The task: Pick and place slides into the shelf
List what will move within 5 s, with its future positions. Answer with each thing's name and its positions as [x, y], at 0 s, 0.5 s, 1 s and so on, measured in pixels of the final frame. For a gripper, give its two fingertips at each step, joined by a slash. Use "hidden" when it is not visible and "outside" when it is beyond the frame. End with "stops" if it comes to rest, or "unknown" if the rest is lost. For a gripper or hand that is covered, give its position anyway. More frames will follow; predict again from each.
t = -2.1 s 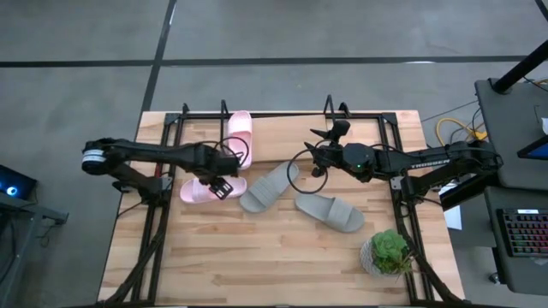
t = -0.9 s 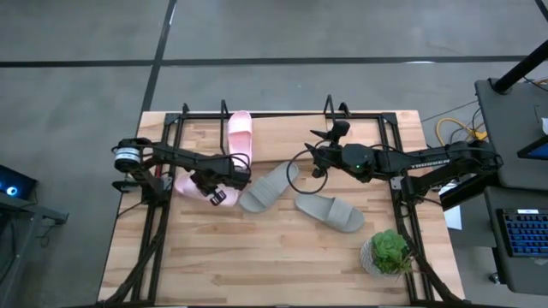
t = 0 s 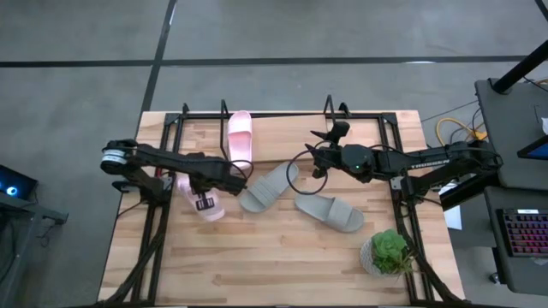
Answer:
pink slide sandal: [200, 195] [210, 197] [225, 201] [246, 179] [259, 152] [266, 135] [267, 131] [264, 131] [264, 134] stops
robot's left gripper: [196, 184]/[196, 184] [206, 183]/[206, 183] [219, 191]/[219, 191] [242, 160]/[242, 160] [251, 134]/[251, 134] [258, 120]/[258, 120] [262, 118]/[262, 118] [260, 119]/[260, 119] [261, 122]/[261, 122] [261, 124]/[261, 124] [263, 124]/[263, 128]

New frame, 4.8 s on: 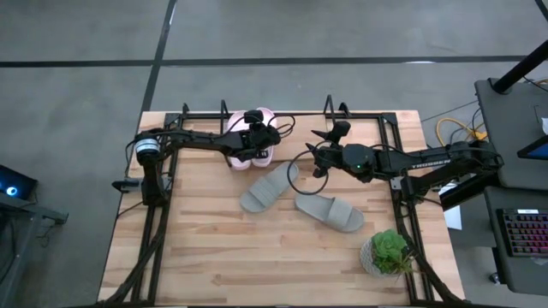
robot's left gripper: [263, 126]/[263, 128] [262, 121]/[263, 129] [270, 126]/[271, 136] [268, 122]/[268, 132] [266, 120]/[267, 130] [266, 122]/[266, 129] [266, 126]/[266, 126] [264, 124]/[264, 124] [262, 125]/[262, 125] [263, 123]/[263, 126] [267, 120]/[267, 129]

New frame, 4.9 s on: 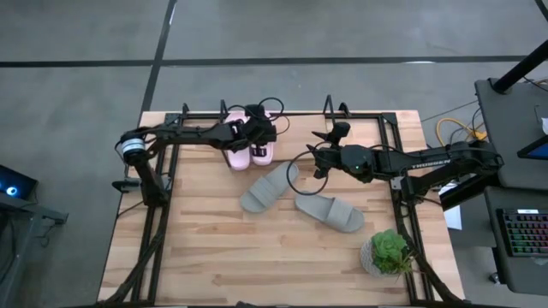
robot's left gripper: [267, 121]/[267, 130] [268, 131]/[269, 144] [252, 154]/[251, 166] [251, 168]/[252, 180] [255, 184]/[253, 195] [256, 186]/[255, 197] [259, 184]/[258, 195] [261, 185]/[261, 195] [261, 189]/[261, 192] [261, 190]/[261, 190] [259, 186]/[259, 186]
robot's right gripper: [307, 144]/[312, 133] [307, 144]/[312, 133] [307, 144]/[312, 133] [308, 146]/[313, 135] [309, 146]/[313, 135] [309, 146]/[313, 135] [309, 147]/[313, 136] [310, 147]/[314, 136] [310, 147]/[314, 136] [310, 147]/[314, 136] [304, 158]/[307, 146]

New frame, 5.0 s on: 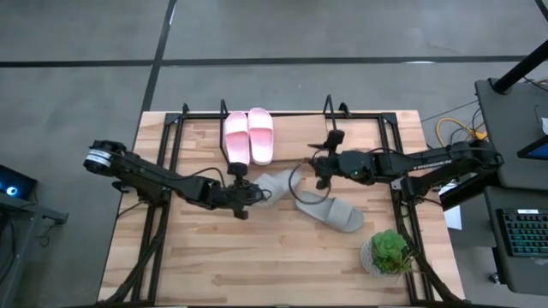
grey slide sandal: [271, 187] [270, 179] [277, 173] [282, 173] [285, 172] [286, 171] [293, 187] [305, 212] [312, 226] [311, 220] [310, 216]
robot's left gripper: [259, 186]/[259, 186] [255, 177]/[255, 177] [259, 172]/[259, 172] [264, 173]/[264, 173] [266, 173]/[266, 173] [267, 174]/[267, 175] [252, 165]/[254, 176] [254, 178]/[257, 188] [271, 184]/[274, 193] [284, 188]/[286, 197] [289, 185]/[290, 195]
robot's right gripper: [304, 158]/[307, 146] [304, 184]/[302, 172] [304, 184]/[301, 174] [301, 175]/[299, 166] [300, 173]/[299, 165] [300, 168]/[299, 167] [300, 174]/[299, 173] [307, 199]/[307, 198] [314, 211]/[313, 209] [310, 202]/[310, 200] [310, 200]/[310, 199]

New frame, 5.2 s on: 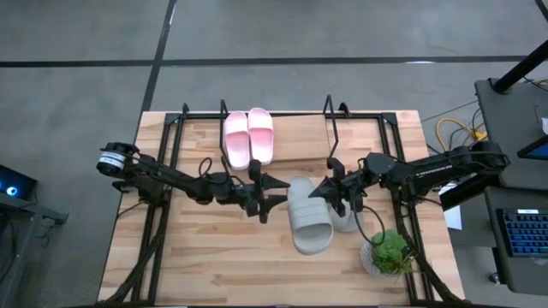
grey slide sandal: [310, 216] [311, 216] [310, 213] [304, 186] [284, 175] [270, 162] [273, 162] [276, 160] [279, 155] [282, 150] [291, 140]
robot's left gripper: [289, 185]/[291, 195] [293, 187]/[294, 194] [294, 186]/[294, 188] [284, 169]/[285, 171] [259, 163]/[260, 165] [247, 152]/[248, 154] [251, 154]/[252, 156] [251, 153]/[252, 155] [252, 154]/[253, 156] [248, 148]/[251, 153] [231, 138]/[237, 145]
robot's right gripper: [310, 200]/[310, 198] [310, 200]/[310, 198] [310, 200]/[310, 195] [304, 181]/[305, 171] [309, 180]/[310, 170] [320, 190]/[321, 180] [311, 181]/[311, 173] [304, 181]/[302, 173] [299, 172]/[299, 170] [300, 165]/[300, 165] [308, 154]/[308, 154]

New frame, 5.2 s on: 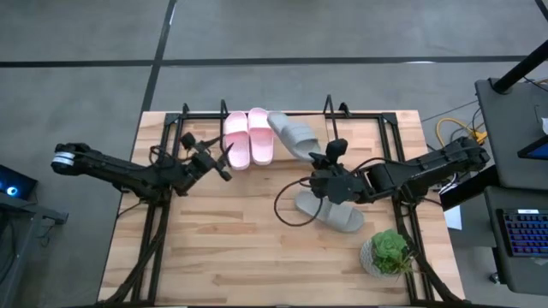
grey slide sandal: [295, 137] [304, 128] [311, 129] [315, 132] [318, 135] stops
robot's right gripper: [309, 155]/[309, 154] [311, 148]/[311, 148] [310, 146]/[310, 146] [317, 149]/[317, 149] [319, 148]/[319, 147] [316, 159]/[317, 154] [316, 168]/[317, 159] [321, 166]/[322, 155] [329, 191]/[329, 181] [352, 218]/[348, 208] [343, 220]/[337, 211]

